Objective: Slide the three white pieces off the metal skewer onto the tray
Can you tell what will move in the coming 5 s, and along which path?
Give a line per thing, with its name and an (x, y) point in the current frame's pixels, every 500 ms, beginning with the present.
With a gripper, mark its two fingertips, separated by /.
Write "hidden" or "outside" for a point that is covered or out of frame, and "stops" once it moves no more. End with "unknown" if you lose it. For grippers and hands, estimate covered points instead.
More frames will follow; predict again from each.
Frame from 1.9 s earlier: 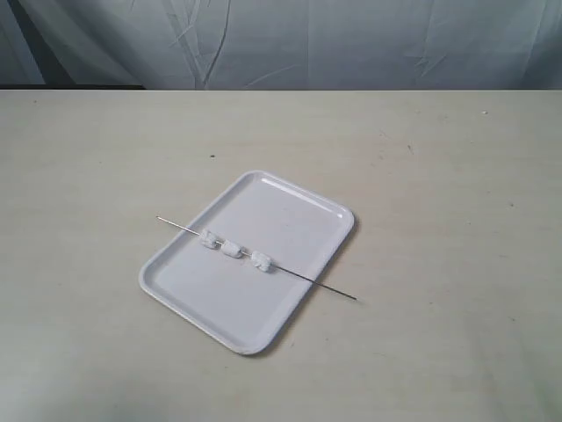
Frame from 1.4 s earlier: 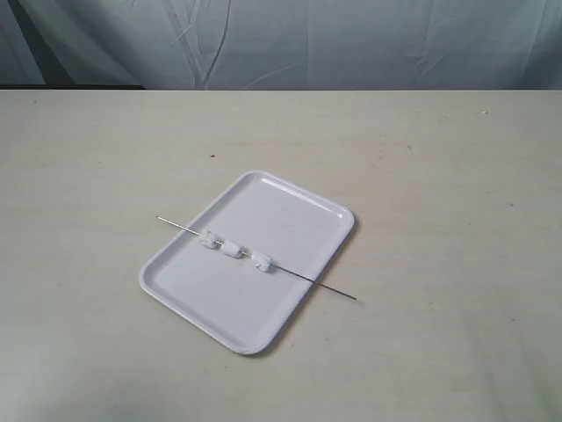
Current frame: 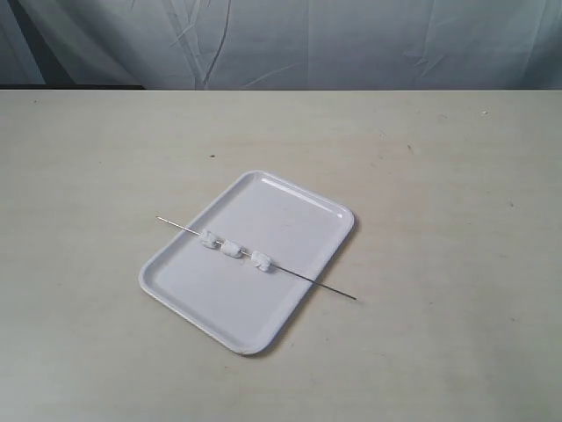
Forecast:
white piece: (208, 239) (208, 239) (208, 239) (208, 239) (208, 239) (208, 239) (208, 239) (208, 239) (203, 244) (197, 251) (193, 242)
white piece: (232, 249) (232, 249) (232, 249) (232, 249) (232, 249) (232, 249) (232, 249) (232, 249) (229, 254) (226, 260) (224, 251)
robot's left gripper: outside outside outside outside (139, 133)/(139, 133) (153, 223)/(154, 223) (166, 221)/(166, 221) (169, 219)/(169, 219) stops
robot's right gripper: outside outside outside outside (355, 187)/(377, 159) (346, 263)/(360, 237) (325, 307)/(330, 282) (324, 311)/(330, 287) (325, 311)/(331, 288) (328, 300)/(329, 299) (329, 294)/(330, 293)

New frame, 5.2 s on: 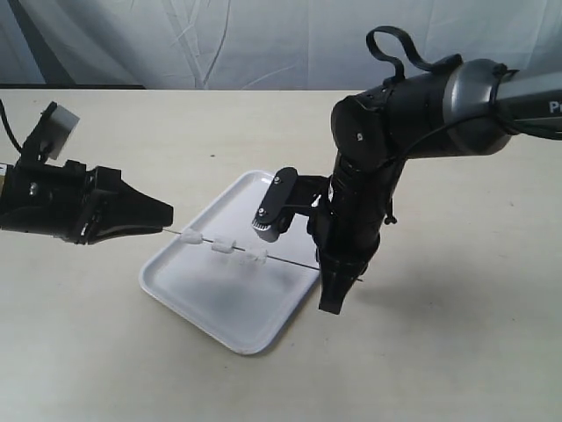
metal skewer: (252, 252) (256, 232) (264, 221) (273, 210) (272, 210) (273, 209) (304, 241) (325, 246) (334, 248) (334, 245) (328, 233)
white piece: (191, 236) (193, 214) (203, 198) (213, 183) (213, 182) (213, 181) (210, 176) (205, 182) (193, 203) (211, 235) (239, 258)
white piece: (223, 245) (226, 223) (235, 210) (244, 196) (243, 195) (243, 193) (282, 227) (295, 230) (300, 230) (300, 227) (297, 214)
white piece: (256, 255) (259, 234) (268, 222) (278, 211) (276, 212) (276, 211) (315, 251) (330, 251) (335, 251) (335, 248) (330, 237)
robot's left gripper: (167, 223)/(178, 215) (165, 220)/(182, 198) (167, 195)/(177, 156) (214, 203)/(220, 163) (218, 187)/(219, 168) (218, 183)/(219, 170) (214, 178)/(215, 166) (210, 186)/(213, 174) (197, 196)/(200, 185) (206, 242)/(213, 235) (227, 239)/(241, 226)
robot's right gripper: (331, 285)/(332, 284) (337, 268)/(337, 267) (346, 251)/(346, 250) (353, 260)/(354, 259) (351, 263)/(352, 262) (352, 264)/(352, 263) (391, 321)/(392, 319) (415, 310)/(415, 309) (420, 312)/(420, 311) (420, 311)/(420, 310) (407, 300)/(407, 299)

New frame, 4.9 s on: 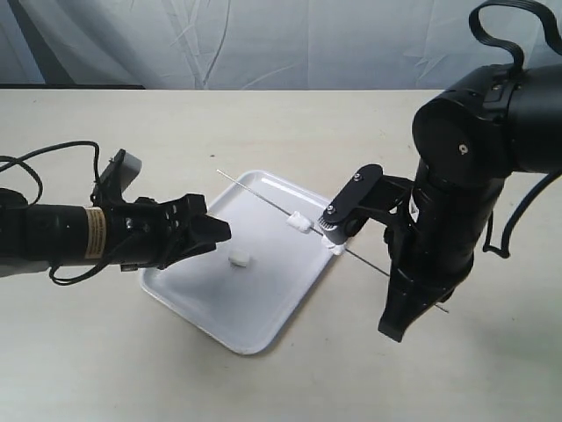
metal skewer: (333, 241) (313, 222) (299, 231) (296, 233) (294, 237) (291, 239) (288, 240) (285, 243) (294, 259) (320, 270) (318, 260)
white piece: (299, 222) (286, 201) (275, 209) (277, 215) (275, 218) (265, 214) (256, 211) (222, 193) (179, 190) (172, 212) (197, 243)
white piece: (334, 244) (315, 226) (300, 235) (298, 236) (295, 241) (292, 241) (288, 241) (290, 247) (298, 261) (318, 269) (317, 260)
robot's left gripper: (217, 244)/(233, 232) (250, 219)/(259, 201) (265, 214)/(274, 195) (277, 223)/(286, 204) (277, 218)/(284, 204) (279, 214)/(283, 207) (259, 204)/(262, 198) (222, 180)/(223, 174) (179, 178)/(180, 173) (181, 219)/(183, 216) (219, 263)/(226, 260)
robot's right gripper: (415, 307)/(415, 306) (379, 290)/(380, 290) (360, 311)/(361, 311) (358, 313)/(358, 312) (357, 318)/(358, 317) (357, 318)/(357, 317) (355, 315)/(356, 314) (365, 324)/(365, 323) (381, 334)/(381, 334) (394, 339)/(395, 338) (391, 336)/(391, 335)

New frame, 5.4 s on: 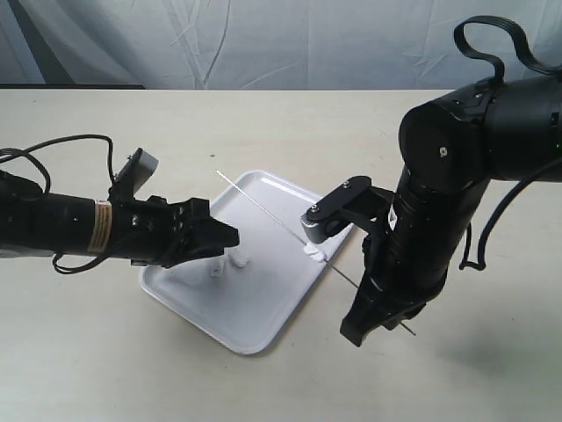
metal skewer: (316, 252) (302, 230) (292, 230) (283, 229) (282, 241) (286, 261) (291, 279) (292, 259) (306, 267) (285, 239) (279, 243)
white piece: (217, 267) (217, 267) (217, 267) (217, 267) (217, 267) (217, 267) (217, 267) (217, 267) (228, 279) (247, 290) (255, 293)
white piece: (315, 252) (302, 231) (292, 232) (284, 232) (258, 224) (222, 209) (186, 200) (197, 233) hidden (198, 251) (197, 248)
robot's left gripper: (229, 246)/(244, 236) (258, 222)/(266, 205) (284, 237)/(295, 220) (283, 236)/(294, 219) (287, 230)/(293, 222) (251, 204)/(256, 196) (191, 196)/(195, 188) (180, 197)/(184, 189) (224, 261)/(235, 257) (214, 252)/(234, 248) (213, 212)/(229, 206)
robot's right gripper: (381, 326)/(382, 325) (351, 311)/(352, 310) (341, 314)/(342, 313) (326, 316)/(327, 316) (325, 314)/(325, 314) (335, 329)/(336, 329) (358, 356)/(359, 355) (365, 360)/(366, 359) (358, 337)/(359, 336) (339, 313)/(339, 312) (335, 315)/(335, 315)

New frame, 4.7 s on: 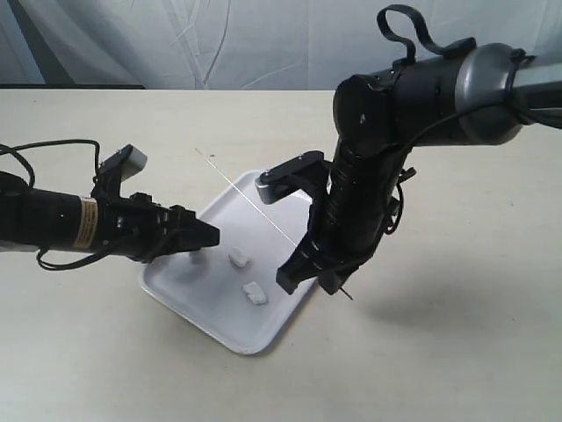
metal skewer: (274, 223) (282, 257) (288, 251) (308, 236) (336, 217) (364, 197) (378, 186) stops
robot's left gripper: (205, 243)/(224, 238) (213, 205)/(229, 201) (214, 198)/(221, 203) (149, 271)/(150, 296) outside (11, 253)/(11, 253) (31, 270)/(31, 270) (31, 270)/(31, 270) (31, 270)/(31, 270) outside outside
robot's right gripper: (326, 293)/(326, 293) (332, 316)/(337, 312) (319, 313)/(344, 293) (313, 291)/(343, 263) (408, 220)/(443, 181) (412, 294)/(442, 266) (430, 269)/(430, 269) (437, 259)/(437, 259) outside outside outside

